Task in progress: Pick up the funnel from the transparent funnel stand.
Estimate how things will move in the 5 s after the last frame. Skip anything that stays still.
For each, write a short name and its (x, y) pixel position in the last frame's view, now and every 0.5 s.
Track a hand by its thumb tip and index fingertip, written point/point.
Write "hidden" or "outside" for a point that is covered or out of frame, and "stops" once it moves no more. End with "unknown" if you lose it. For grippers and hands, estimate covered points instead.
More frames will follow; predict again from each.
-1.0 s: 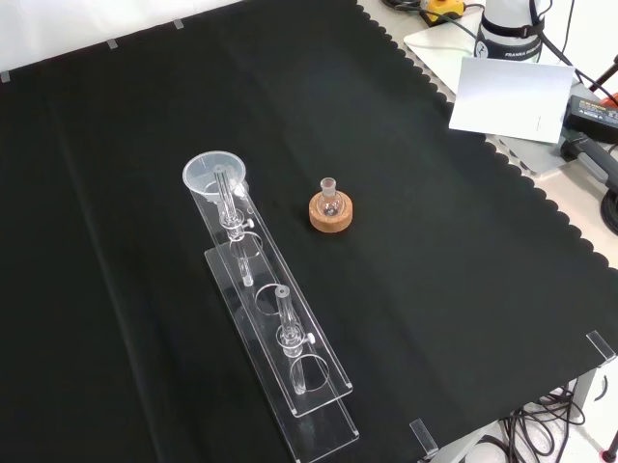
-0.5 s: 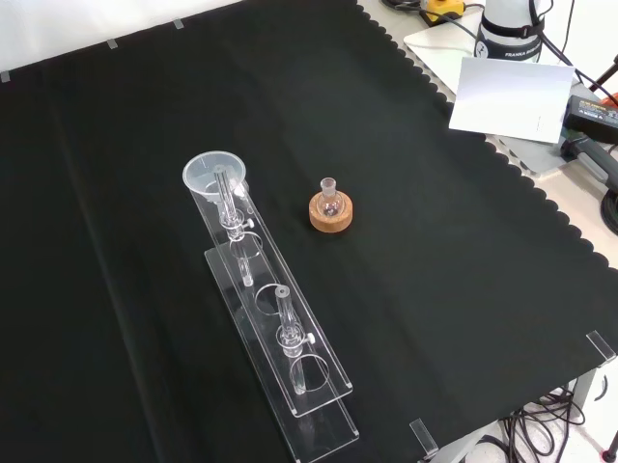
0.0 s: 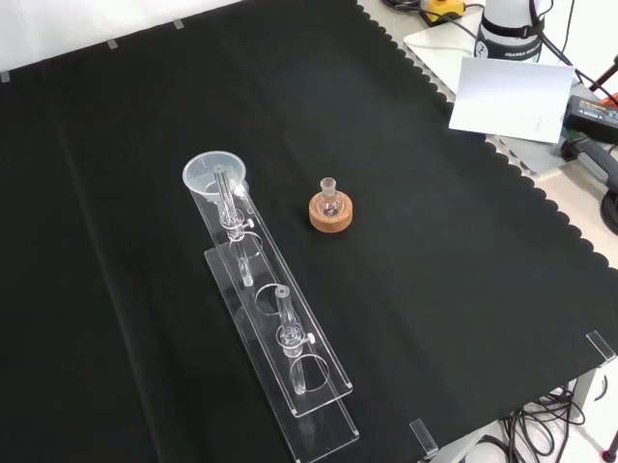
white five-fingered robot hand: outside outside outside (272, 51)/(183, 31) (264, 89)/(171, 75) (270, 126)/(173, 118) (268, 149)/(169, 144) (267, 161)/(170, 160) (267, 172)/(172, 173) (267, 182)/(174, 187) (260, 171)/(168, 176)

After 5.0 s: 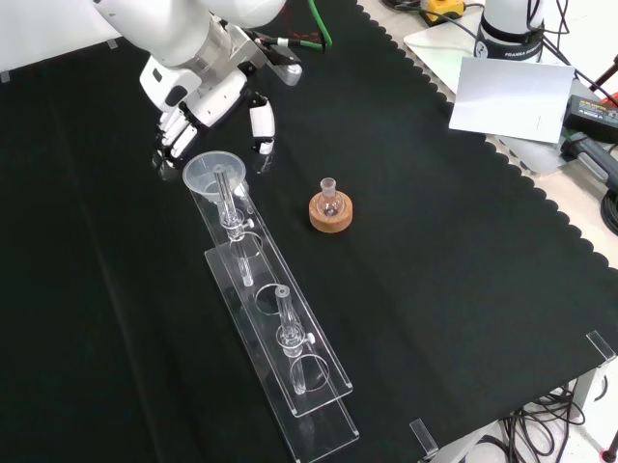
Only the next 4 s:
translucent plastic funnel: (216, 185) (216, 185) (217, 185) (217, 185) (217, 185) (218, 184) (231, 173) (235, 137) (260, 113)
white five-fingered robot hand: (260, 171)/(168, 176) (267, 186)/(171, 193) (265, 184)/(173, 191) (262, 175)/(169, 183) (266, 174)/(171, 186) (270, 180)/(177, 194) (267, 177)/(190, 186) (266, 146)/(191, 143) (290, 122)/(213, 113)

